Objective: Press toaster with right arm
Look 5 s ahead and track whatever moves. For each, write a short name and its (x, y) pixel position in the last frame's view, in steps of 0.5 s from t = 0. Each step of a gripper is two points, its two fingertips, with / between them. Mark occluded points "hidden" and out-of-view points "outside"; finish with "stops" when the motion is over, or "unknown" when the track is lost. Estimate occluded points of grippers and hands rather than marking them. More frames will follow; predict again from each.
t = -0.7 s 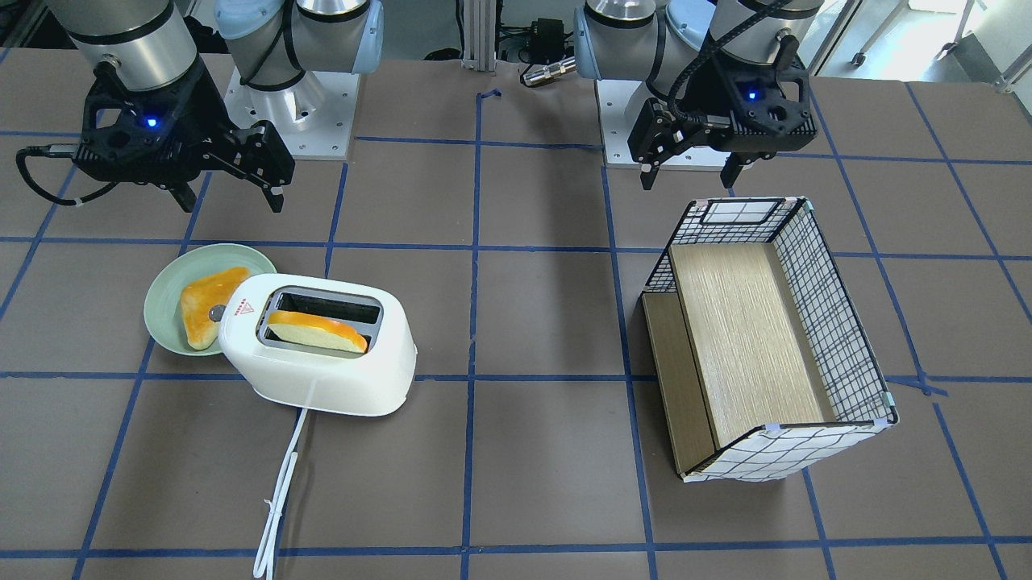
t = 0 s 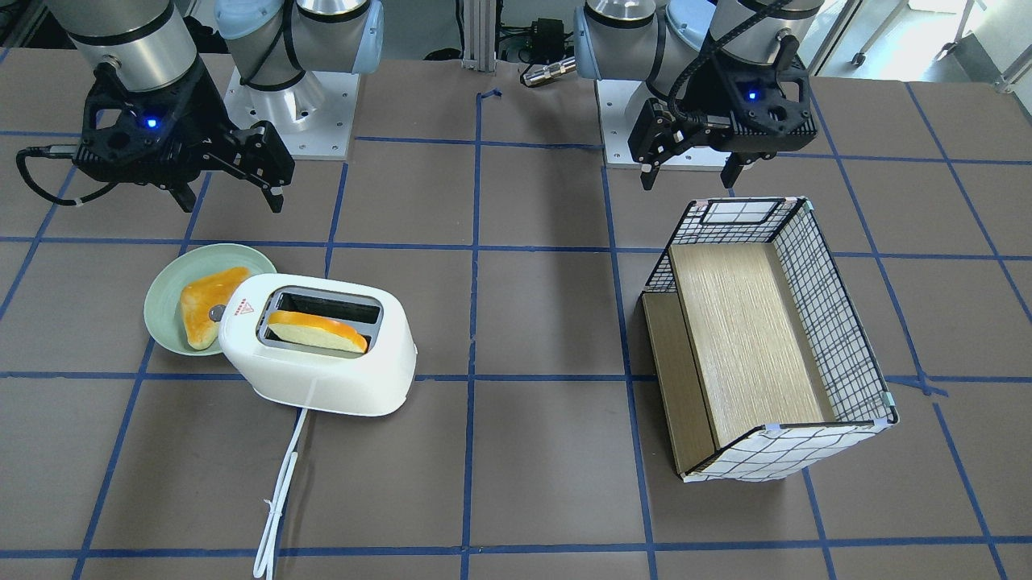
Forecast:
robot's right gripper: (275, 206)/(194, 205) (274, 207)/(194, 205) (271, 208)/(191, 206) (249, 218)/(174, 215) (181, 234)/(169, 233) (162, 247)/(162, 247) (163, 258)/(163, 258) (194, 272)/(194, 272) (207, 287)/(207, 287) (219, 294)/(218, 294) (222, 305)/(222, 305)

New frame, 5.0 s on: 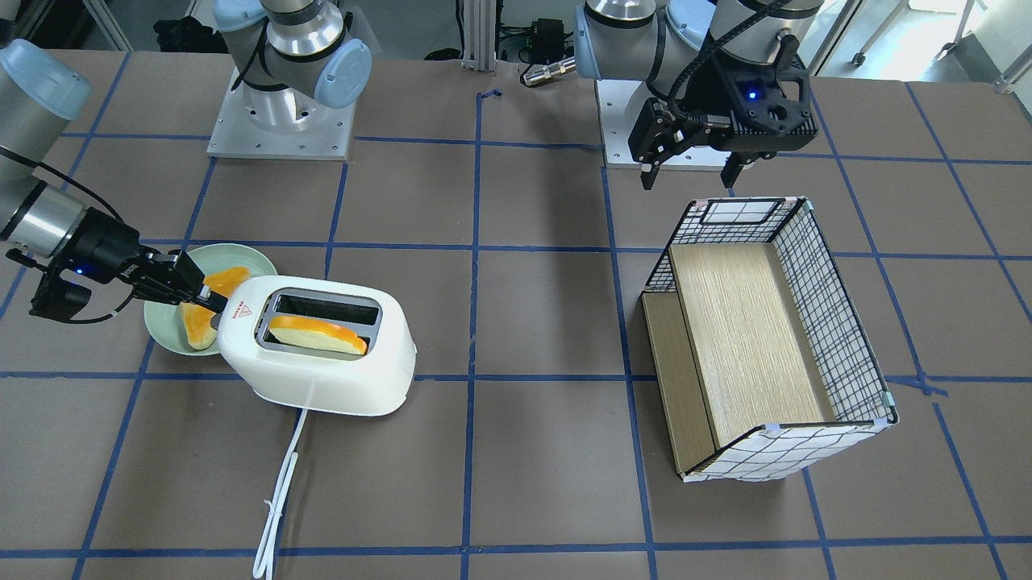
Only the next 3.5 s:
robot's right gripper: (222, 305)/(222, 305) (223, 311)/(223, 311) (222, 317)/(222, 317) (215, 319)/(215, 319) (202, 310)/(201, 310) (158, 277)/(128, 280) (121, 239)/(52, 238) (197, 225)/(118, 223)

